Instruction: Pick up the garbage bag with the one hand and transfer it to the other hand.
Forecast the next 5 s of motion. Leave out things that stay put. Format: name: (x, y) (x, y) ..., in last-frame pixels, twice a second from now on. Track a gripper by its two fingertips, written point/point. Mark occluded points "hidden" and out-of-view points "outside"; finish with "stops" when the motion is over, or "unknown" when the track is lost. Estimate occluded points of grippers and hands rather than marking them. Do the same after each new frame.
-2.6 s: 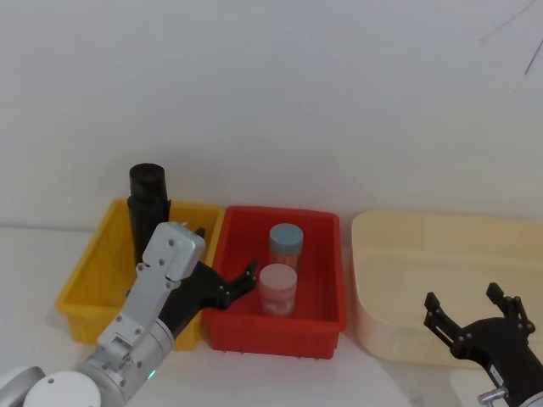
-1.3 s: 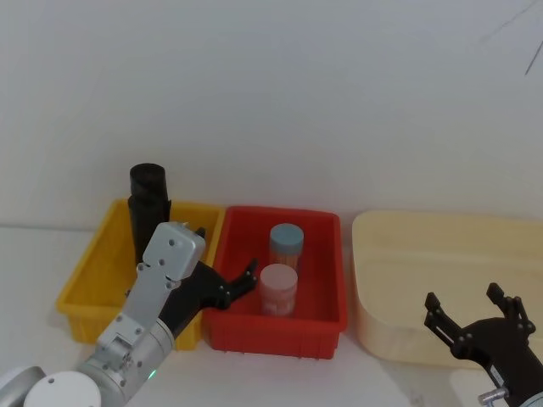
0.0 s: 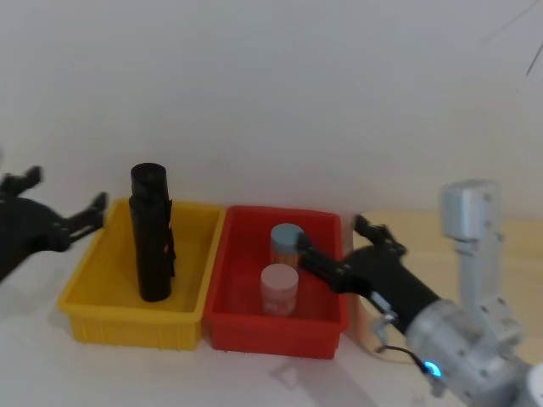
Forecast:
left gripper: (38, 172)/(103, 198) (22, 181)/(82, 203) (40, 192)/(95, 210) (59, 203)/(108, 218) (78, 207)/(123, 227) (96, 210)/(138, 235) (113, 213)/(153, 243) (125, 217)/(165, 246) (127, 217)/(169, 245) (129, 217)/(169, 243) (135, 218)/(166, 239)
right gripper: (300, 238)/(358, 220) (256, 239)/(312, 219) (237, 245)/(292, 225) (217, 251)/(271, 231) (224, 254)/(276, 234) (231, 257)/(281, 238) (237, 261)/(286, 241) (246, 268)/(294, 248) (256, 275)/(302, 254) (256, 282)/(302, 262) (255, 286)/(295, 269)

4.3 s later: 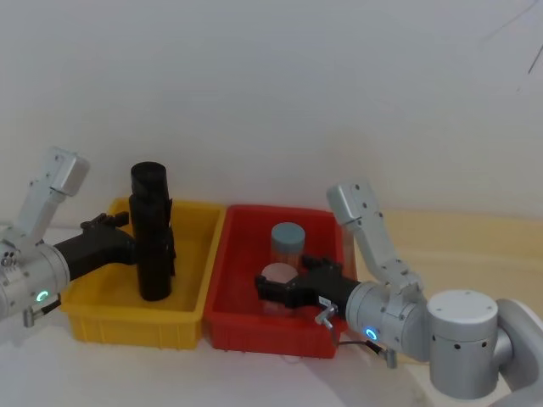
black garbage bag roll: (151, 247) (151, 247) (146, 242) (146, 242) (146, 242) (154, 207) (187, 133) (252, 88) (342, 78) (394, 76) (409, 78)
pink-lidded toothpick jar: (278, 290) (278, 290) (277, 290) (277, 290) (277, 290) (279, 265) (312, 204) (388, 176) (462, 202) (489, 247) (485, 269)
left gripper: (128, 217)/(170, 243) (130, 217)/(169, 242) (143, 220)/(161, 235) (143, 220)/(161, 235) (143, 220)/(161, 235) (148, 184)/(168, 198) (176, 111)/(198, 125) (240, 63)/(262, 82) (329, 53)/(351, 74) (382, 50)/(402, 71) (398, 51)/(417, 73)
right gripper: (258, 279)/(304, 259) (254, 287)/(299, 267) (258, 285)/(289, 271) (257, 286)/(288, 271) (257, 286)/(288, 271) (260, 256)/(292, 242) (291, 194)/(327, 177) (365, 165)/(405, 149) (440, 186)/(484, 173) (473, 201)/(528, 188) (459, 187)/(519, 171)

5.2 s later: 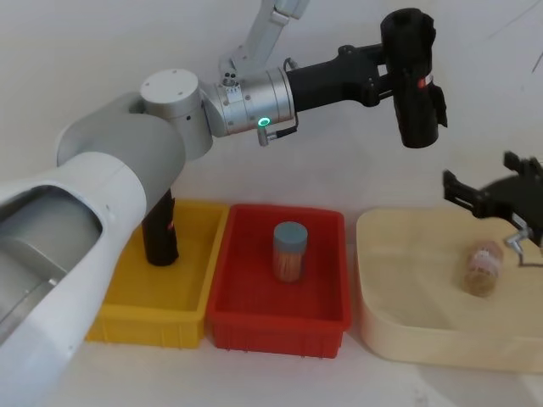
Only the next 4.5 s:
black garbage bag roll: (411, 78) (413, 78) (411, 78) (407, 78) (404, 78) (403, 78) (425, 80) (467, 106) (494, 174) (507, 259)
pink-lidded toothpick jar: (483, 269) (485, 269) (484, 269) (482, 268) (481, 268) (480, 268) (480, 268) (480, 268) (472, 265) (459, 261)
right gripper: (447, 175)/(508, 157) (406, 140)/(464, 114) (381, 122)/(435, 94) (371, 115)/(418, 87) (373, 109)/(410, 86) (373, 107)/(407, 86) (394, 109)/(429, 89) (439, 119)/(473, 100) (469, 130)/(509, 111) (484, 138)/(536, 118)

